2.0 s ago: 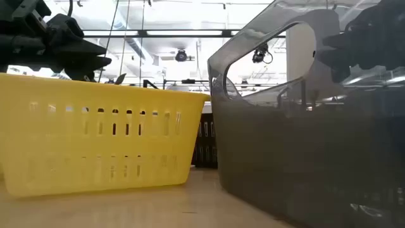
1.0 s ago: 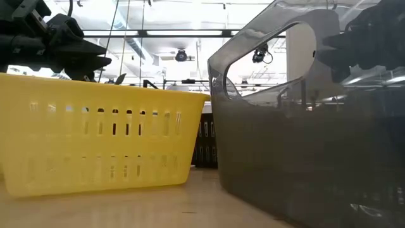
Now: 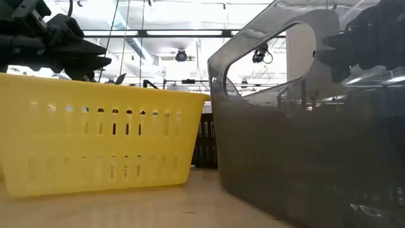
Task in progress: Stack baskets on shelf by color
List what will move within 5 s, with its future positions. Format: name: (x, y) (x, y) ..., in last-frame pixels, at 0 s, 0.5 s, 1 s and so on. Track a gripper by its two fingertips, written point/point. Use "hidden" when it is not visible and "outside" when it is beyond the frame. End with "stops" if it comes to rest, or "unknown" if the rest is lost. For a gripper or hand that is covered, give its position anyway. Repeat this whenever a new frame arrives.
robot's right gripper: (321, 44)/(311, 56) (321, 44)/(311, 56) (321, 44)/(311, 56) (321, 44)/(311, 56) (321, 44)/(311, 56) (321, 40)/(310, 52) (328, 18)/(314, 35) (325, 38)/(309, 55) (339, 35)/(315, 54) outside/(324, 31) outside/(339, 42)

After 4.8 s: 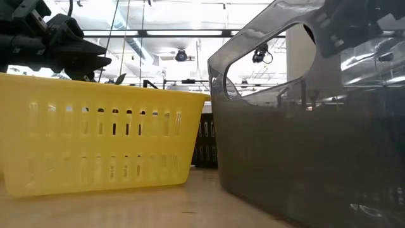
translucent gray bin: (329, 120) (329, 120) (329, 120) (329, 120) (329, 115) (319, 38) (294, 39) (282, 72) (274, 106) (272, 117) (271, 123)
robot's right gripper: (386, 1)/(329, 38) outside/(356, 14) outside outside outside outside (292, 46)/(291, 47) (266, 92)/(265, 92) (266, 103)/(265, 103) (262, 97)/(260, 98) (275, 78)/(271, 80)

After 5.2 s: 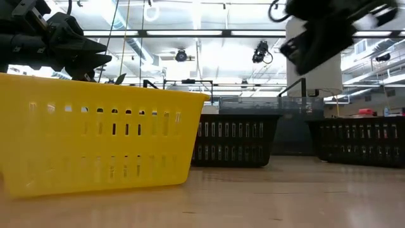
translucent gray bin: hidden hidden hidden hidden hidden (402, 111) (384, 121) (380, 124) (380, 124) (378, 123) (364, 114)
black slotted basket: (366, 141) (366, 141) (366, 141) (366, 141) (366, 141) (356, 141) (352, 141) (352, 141) (352, 141) (351, 140) (347, 140)
robot's right gripper: (308, 72)/(300, 75) outside outside outside outside outside (371, 107)/(337, 103) outside outside outside outside

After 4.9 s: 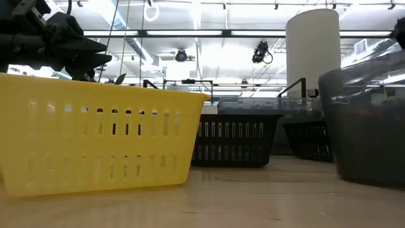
translucent gray bin: (373, 120) (329, 88) (284, 56) (275, 72) (275, 101) (275, 110) stops
robot's right gripper: outside outside (270, 33)/(270, 33) (258, 81)/(258, 81) (262, 93)/(260, 93) (268, 85)/(263, 86) (287, 80)/(276, 84) (274, 106)/(265, 106) (271, 110)/(264, 110) (282, 114)/(275, 114) (285, 119)/(278, 118)

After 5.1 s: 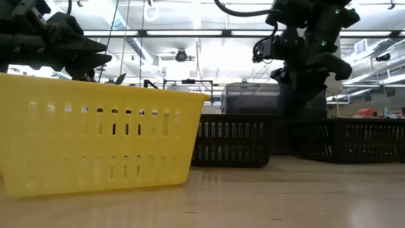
translucent gray bin: (273, 125) (264, 109) (257, 97) (251, 100) (246, 103) (251, 105) (257, 106) (259, 106) (261, 105) (264, 105) (264, 107)
translucent gray bin: (273, 131) (264, 116) (257, 105) (251, 107) (246, 109) (251, 111) (257, 111) (259, 111) (260, 110) (263, 110) (264, 111)
translucent gray bin: (273, 112) (265, 97) (257, 85) (251, 89) (246, 94) (251, 99) (258, 102) (260, 102) (261, 101) (265, 101) (265, 102)
robot's right gripper: (284, 117)/(278, 116) (287, 118)/(285, 118) (256, 78)/(256, 78) (251, 85)/(251, 85) (241, 98)/(241, 98) (240, 99)/(241, 99) (242, 101)/(243, 101) (235, 100)/(237, 101) (234, 99)/(235, 100) (237, 100)/(240, 101) (234, 99)/(246, 101)

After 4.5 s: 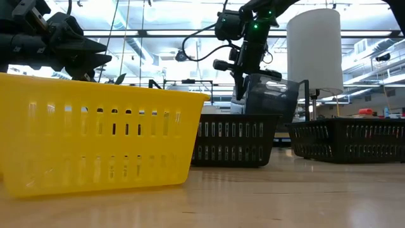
black slotted basket: (228, 141) (228, 141) (228, 141) (228, 141) (228, 141) (228, 141) (228, 141) (228, 141) (230, 141) (231, 141) (244, 110)
robot's right gripper: (237, 100)/(240, 101) (234, 99)/(246, 101) (221, 76)/(233, 78) (231, 92)/(241, 90) (231, 87)/(241, 85) (198, 67)/(205, 69) (183, 58)/(188, 63) (220, 74)/(221, 80) (216, 109)/(217, 112) (221, 139)/(220, 138) (236, 105)/(236, 105)

